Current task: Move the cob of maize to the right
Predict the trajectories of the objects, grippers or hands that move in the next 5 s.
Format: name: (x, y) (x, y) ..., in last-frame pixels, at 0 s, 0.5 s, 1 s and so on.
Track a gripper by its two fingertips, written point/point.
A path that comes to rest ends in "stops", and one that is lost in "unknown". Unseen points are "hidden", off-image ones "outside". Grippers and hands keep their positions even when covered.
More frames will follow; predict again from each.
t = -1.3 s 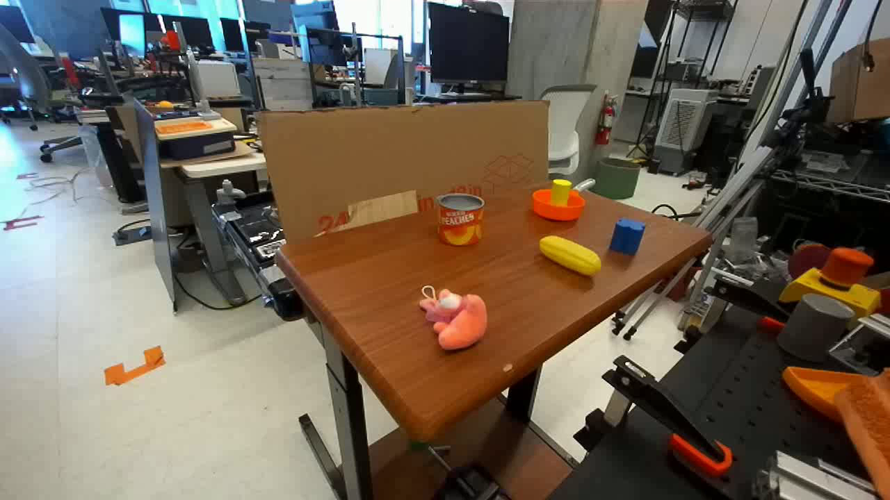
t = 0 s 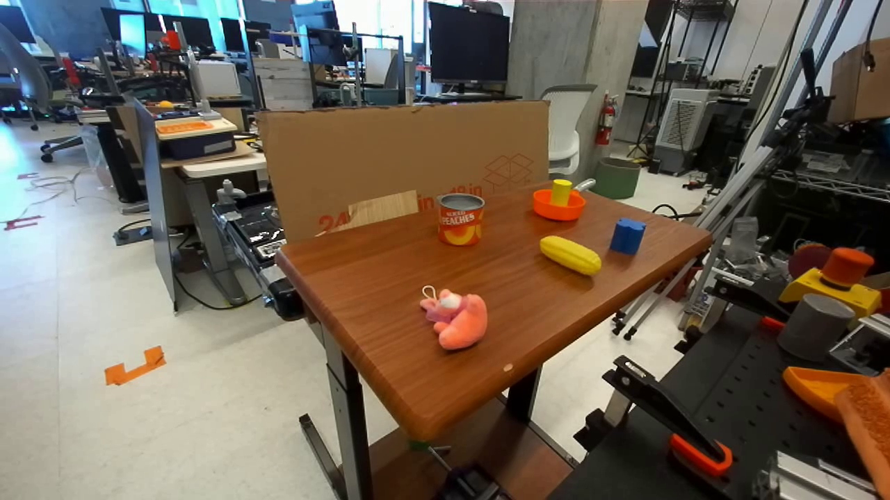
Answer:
yellow toy corn cob: (570, 256) (570, 256) (570, 256) (570, 256) (573, 256) (577, 253) (590, 217) (614, 133) (643, 138) (673, 143) (657, 164)
gripper: outside (605, 101)/(541, 93) (592, 162)/(530, 162) (613, 210)/(551, 220) (619, 238)/(561, 257) (609, 252)/(568, 270) (591, 229)/(571, 238) (630, 106)/(610, 113) (681, 75)/(662, 84) (684, 132)/(669, 143) (658, 165)/(643, 174)

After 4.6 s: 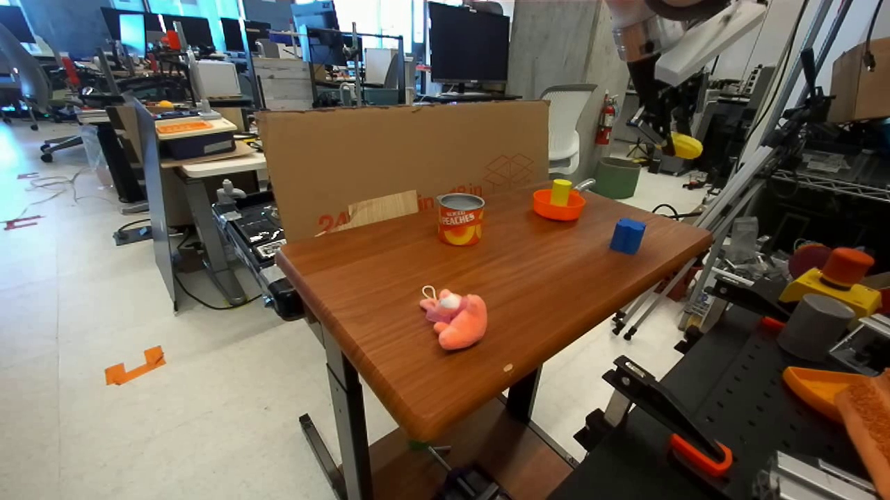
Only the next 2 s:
yellow toy corn cob: (679, 144) (652, 168) (652, 198) (656, 212) (653, 213)
gripper: (684, 141)/(670, 153) (650, 168)/(635, 176) (659, 196)/(644, 204) (660, 210)/(641, 221) (663, 186)/(622, 209)

